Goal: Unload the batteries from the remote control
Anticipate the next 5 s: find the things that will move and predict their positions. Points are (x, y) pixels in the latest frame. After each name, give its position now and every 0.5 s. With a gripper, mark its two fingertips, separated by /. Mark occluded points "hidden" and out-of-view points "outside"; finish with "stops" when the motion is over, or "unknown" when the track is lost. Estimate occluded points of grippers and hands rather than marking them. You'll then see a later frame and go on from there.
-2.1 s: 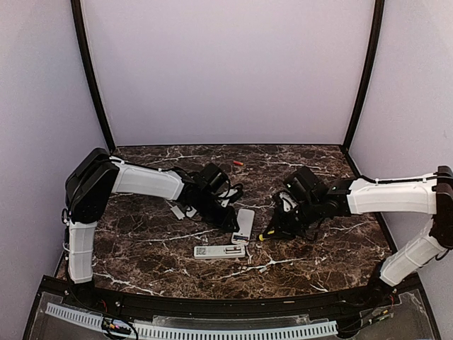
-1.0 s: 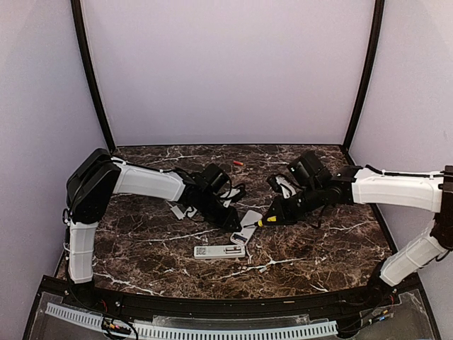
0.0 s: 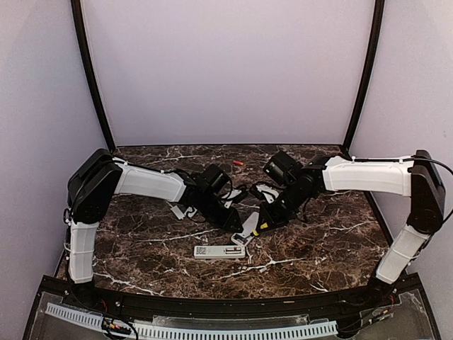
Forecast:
wide white remote control: (247, 229) (248, 232) (249, 236) (248, 238) (246, 239) (246, 239) (246, 239) (246, 239) (246, 239) (245, 241) (244, 244)
yellow-handled screwdriver: (259, 229) (257, 230) (256, 230) (260, 229) (263, 227) (253, 229) (246, 228) (244, 229) (244, 231) (247, 233) (250, 231)
robot's left gripper: (238, 231)/(242, 232) (238, 230)/(242, 231) (239, 229)/(243, 230) (240, 230)/(244, 231) (231, 222)/(240, 223) (216, 232)/(224, 230) (219, 236)/(224, 235) (222, 241)/(226, 240) (224, 239)/(225, 239) (224, 238)/(225, 238) (226, 233)/(227, 232)
robot's right gripper: (258, 231)/(261, 230) (253, 233)/(257, 233) (253, 233)/(256, 234) (252, 234)/(255, 236) (263, 228)/(266, 229) (254, 225)/(258, 226) (245, 228)/(249, 229) (239, 230)/(243, 230) (237, 232)/(241, 232) (245, 234)/(248, 235) (245, 233)/(247, 235)

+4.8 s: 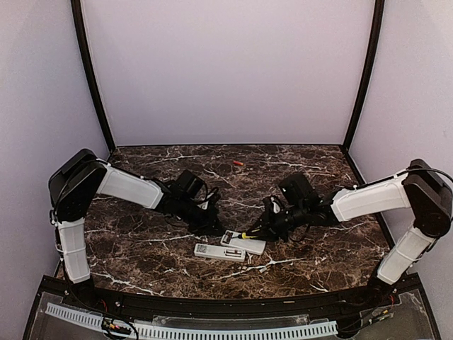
wide white remote control: (243, 242) (244, 248) (244, 249) (245, 249) (246, 249) (247, 247) (247, 246) (250, 246) stops
yellow-handled screwdriver: (250, 234) (252, 225) (254, 219) (248, 226) (243, 228) (247, 230) (252, 233) (258, 226) (262, 221) (254, 229) (249, 234)
robot's left gripper: (224, 234)/(225, 234) (229, 234)/(230, 234) (223, 236)/(229, 235) (222, 242)/(229, 242) (224, 244)/(228, 244) (225, 243)/(227, 243) (226, 242)/(227, 242) (227, 242)/(228, 242) (230, 243)/(231, 243) (229, 238)/(234, 239) (230, 245)/(233, 245)
robot's right gripper: (247, 234)/(249, 236) (248, 227)/(250, 229) (253, 219)/(256, 220) (245, 227)/(248, 227) (241, 229)/(245, 229) (241, 235)/(245, 235) (249, 236)/(252, 238) (253, 238)/(255, 239) (263, 221)/(266, 222) (252, 235)/(256, 235) (248, 237)/(252, 237)

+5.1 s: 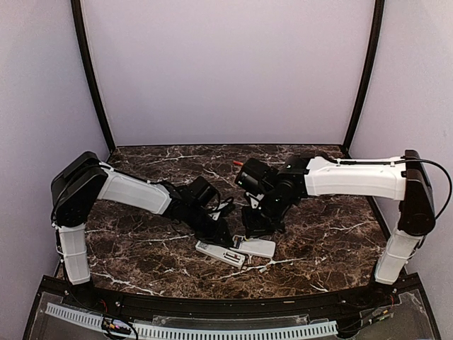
wide white remote control: (253, 246) (253, 246) (253, 246) (253, 246) (254, 247) (255, 247) (256, 248) (256, 248) (256, 248) (245, 239) (209, 211)
yellow-handled screwdriver: (248, 234) (246, 233) (245, 232) (250, 235) (257, 234) (270, 225) (284, 215) (296, 205) (299, 201) (295, 201) (284, 199)
robot's left gripper: (230, 245)/(233, 245) (230, 245)/(232, 245) (230, 245)/(232, 245) (230, 245)/(232, 245) (231, 244)/(232, 244) (234, 243)/(235, 243) (236, 232)/(244, 234) (258, 232)/(263, 244) (261, 240)/(264, 259) (259, 236)/(263, 251) (212, 197)/(225, 203)
robot's right gripper: (248, 237)/(252, 236) (246, 234)/(250, 234) (243, 234)/(247, 234) (244, 240)/(249, 239) (253, 239)/(256, 240) (254, 216)/(257, 218) (284, 216)/(287, 218) (295, 202)/(298, 203) (297, 200)/(300, 202) (295, 199)/(298, 200) (287, 196)/(290, 197)

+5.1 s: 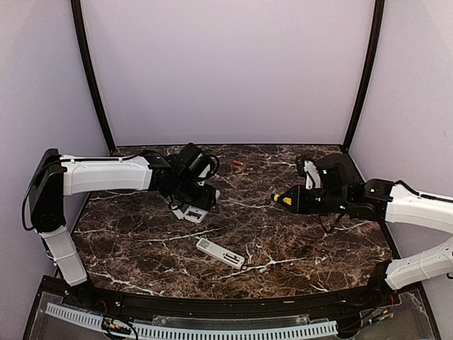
wide white remote control: (202, 205) (179, 240) (175, 250) (177, 250) (180, 249) stops
yellow-handled screwdriver: (282, 199) (240, 223) (223, 232) (215, 234) (207, 236) (207, 240) (207, 244) (206, 247) (205, 251) stops
robot's left gripper: (200, 200)/(215, 204) (164, 241)/(184, 239) (162, 250)/(188, 245) (172, 258)/(186, 254) (163, 244)/(178, 240) (161, 242)/(180, 238) (165, 242)/(180, 240) stops
robot's right gripper: (279, 200)/(282, 200) (233, 229)/(236, 227) (197, 242)/(200, 241) (187, 245)/(191, 245) (213, 241)/(218, 241) (214, 245)/(219, 244) (207, 245)/(211, 244) (207, 253)/(211, 252) stops

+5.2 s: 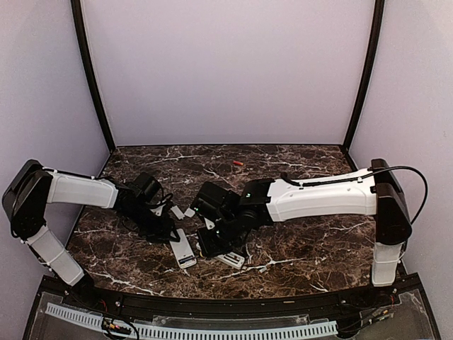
robot's left gripper: (168, 242)/(179, 240) (169, 242)/(179, 240) (172, 244)/(179, 242) (173, 247)/(179, 245) stops
robot's right gripper: (204, 254)/(208, 253) (203, 254)/(207, 253) (201, 253)/(205, 252) (204, 256)/(208, 255) (197, 242)/(201, 242) (204, 249)/(208, 249) (201, 253)/(206, 253) (198, 254)/(203, 254) (198, 254)/(202, 253) (196, 254)/(201, 254) (196, 257)/(200, 256)

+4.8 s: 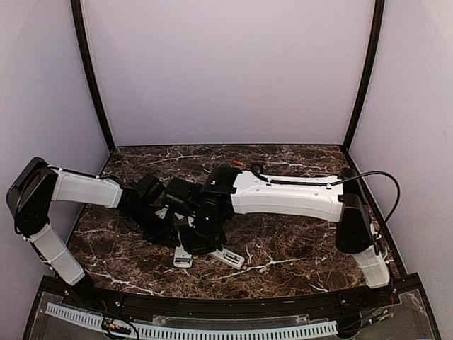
wide white remote control: (184, 248) (185, 248) (185, 248) (185, 249) (187, 249) (195, 252) (202, 254) stops
slim white remote control with QR label: (220, 253) (220, 253) (220, 253) (221, 253) (223, 255) (231, 258) (238, 261) stops
yellow-handled screwdriver: (196, 252) (200, 254) (202, 254) (201, 250) (198, 244) (201, 250) (204, 255) (205, 256) (207, 258) hidden hidden
robot's left gripper: (176, 247)/(180, 246) (176, 247)/(180, 246) (177, 246)/(180, 246) (178, 246)/(181, 245) (181, 246)/(184, 245) (192, 248)/(194, 248) (194, 249)/(196, 249) stops
robot's right gripper: (195, 254)/(200, 254) (200, 257)/(204, 257) (201, 256)/(205, 256) (194, 240)/(197, 242) (196, 247)/(200, 247) (200, 250)/(204, 249) (204, 254)/(207, 252) (206, 256)/(209, 253) (206, 258)/(209, 255) (204, 262)/(206, 258) (204, 264)/(205, 260)

